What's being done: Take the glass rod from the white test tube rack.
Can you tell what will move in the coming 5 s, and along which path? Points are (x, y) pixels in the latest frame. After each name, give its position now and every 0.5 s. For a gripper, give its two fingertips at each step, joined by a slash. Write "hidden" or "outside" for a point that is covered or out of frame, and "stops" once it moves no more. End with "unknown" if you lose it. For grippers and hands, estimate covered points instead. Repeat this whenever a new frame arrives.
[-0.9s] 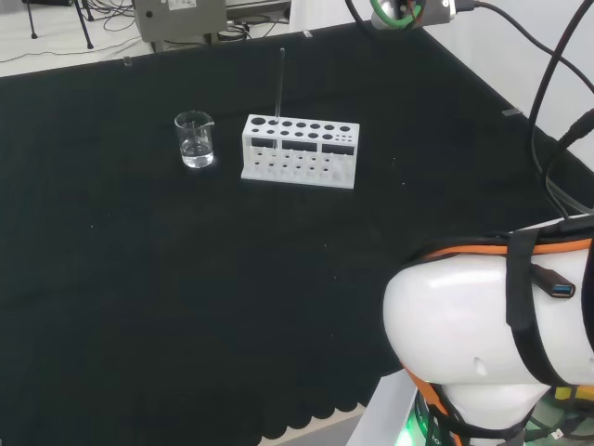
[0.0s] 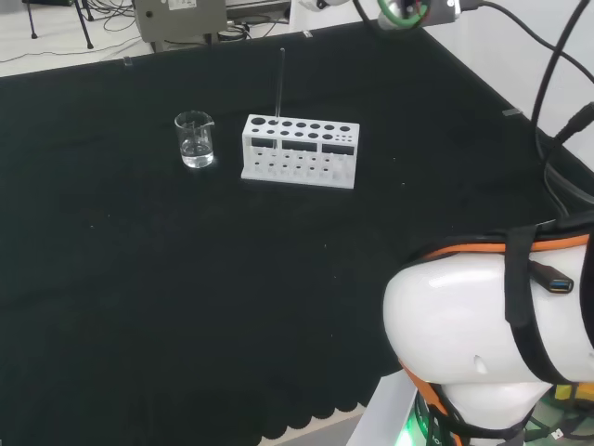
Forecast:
robot gripper: (305, 5)/(321, 7) (283, 6)/(298, 9) (263, 8)/(278, 11) (248, 5)/(264, 7) outside outside outside outside (261, 12)/(277, 15) (264, 23)/(279, 25) (266, 36)/(282, 39)

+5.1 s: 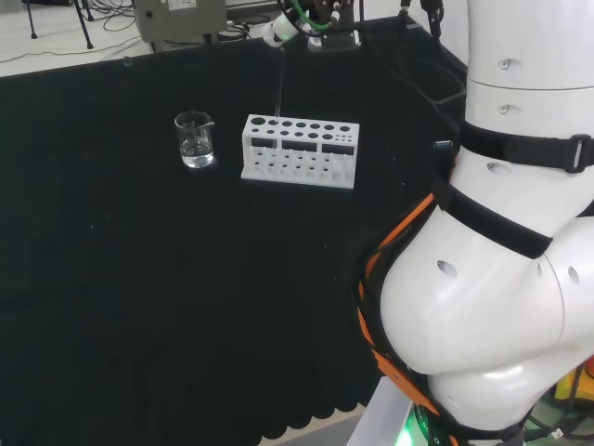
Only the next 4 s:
glass rod: (278, 107) (278, 107) (278, 107) (277, 107) (276, 105) (274, 87) (277, 66) (278, 57) (274, 54)
robot gripper: (266, 39)/(282, 42) (264, 48)/(280, 51) (263, 59)/(280, 61) (265, 69)/(280, 71) (269, 73)/(280, 73) (268, 56)/(279, 56) (269, 36)/(280, 36) (267, 26)/(278, 26) (263, 22)/(274, 22)

